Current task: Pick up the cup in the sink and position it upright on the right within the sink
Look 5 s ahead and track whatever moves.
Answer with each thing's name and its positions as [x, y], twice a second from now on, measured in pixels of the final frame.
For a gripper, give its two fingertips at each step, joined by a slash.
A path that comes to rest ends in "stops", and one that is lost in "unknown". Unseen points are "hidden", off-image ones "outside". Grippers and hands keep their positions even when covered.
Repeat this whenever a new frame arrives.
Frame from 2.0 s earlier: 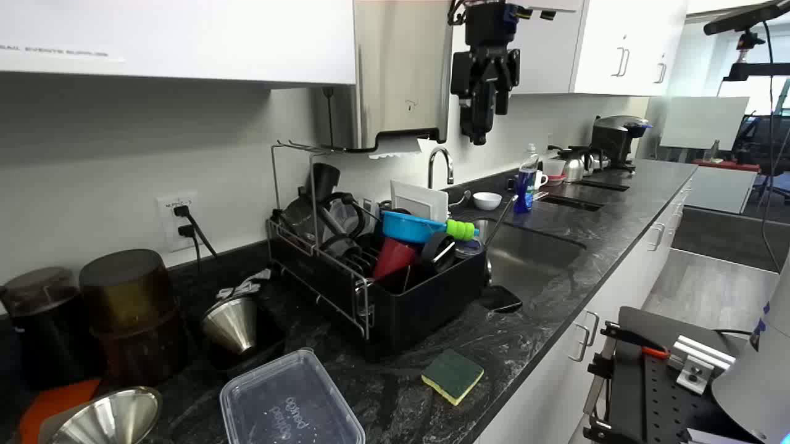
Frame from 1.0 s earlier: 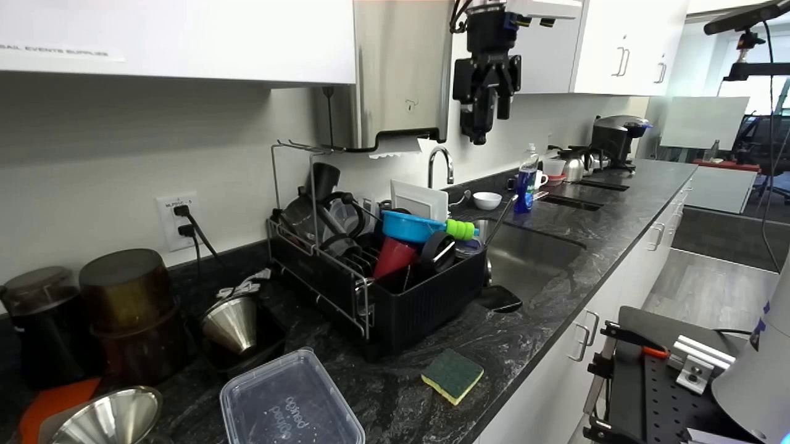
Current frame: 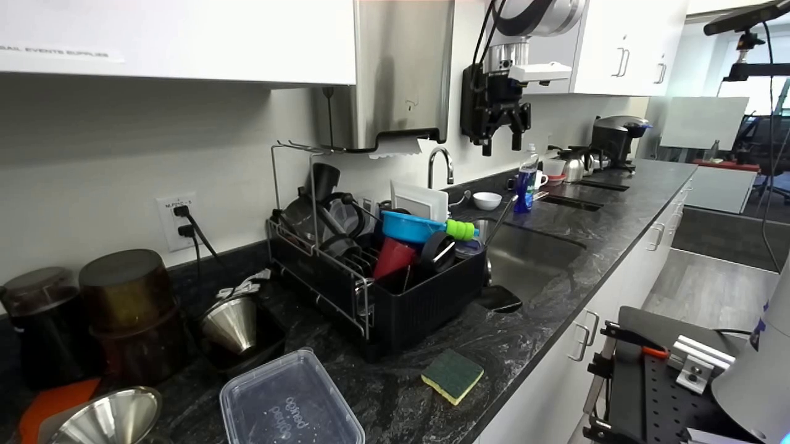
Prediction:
gripper: [514, 150]/[488, 156] [532, 155]/[505, 161] [531, 159]/[504, 165] [531, 162]/[504, 168] [539, 198]/[512, 205] [534, 210]/[506, 213] [534, 211]/[507, 214] [534, 211]/[507, 214] [529, 217]/[502, 219] [516, 244]/[491, 241] [519, 245]/[497, 242]

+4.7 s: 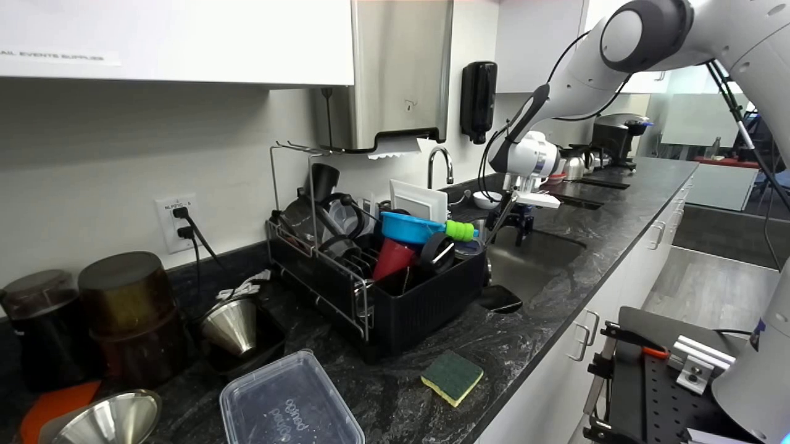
gripper: [517, 245]/[494, 244] [519, 245]/[497, 242] [518, 250]/[495, 244] [516, 250]/[493, 242] [518, 252]/[496, 245] [517, 252]/[494, 245] [517, 256]/[496, 249] [525, 263]/[512, 255] [524, 262]/[520, 256] [509, 257]/[509, 256] [495, 262]/[487, 261]

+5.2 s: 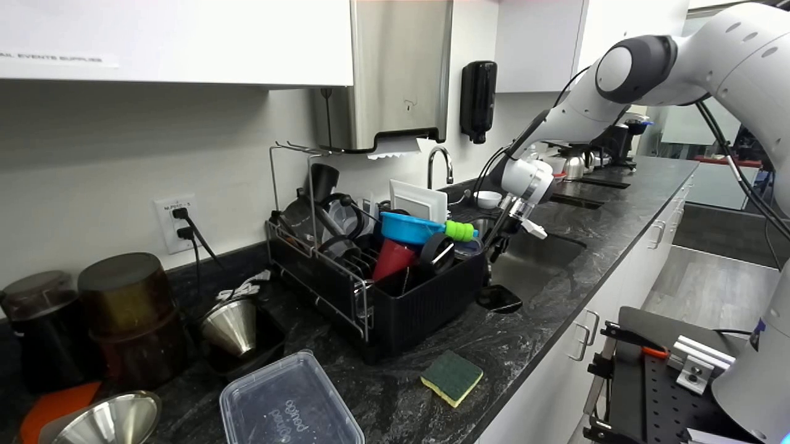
dark blue mug: [476, 275] [476, 275] [476, 275] [476, 275] [477, 275] [479, 273] [491, 267] [504, 261] [515, 260] [525, 260] [528, 263]
gripper: [492, 262]/[482, 260] [489, 261]/[474, 256] [489, 265]/[472, 257] [488, 270]/[470, 261] [485, 277]/[471, 269] [480, 273]/[475, 270] [485, 258]/[484, 258] [500, 256]/[499, 257] [510, 259]/[509, 260] [521, 261]/[521, 262] [525, 263]/[524, 264]

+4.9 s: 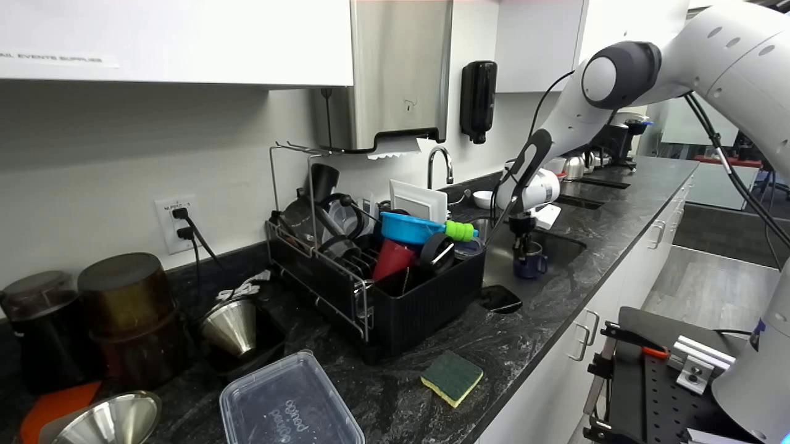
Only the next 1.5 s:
gripper: [525, 262]/[524, 263] [526, 265]/[522, 271] [521, 247]/[512, 257] [517, 218]/[504, 226]

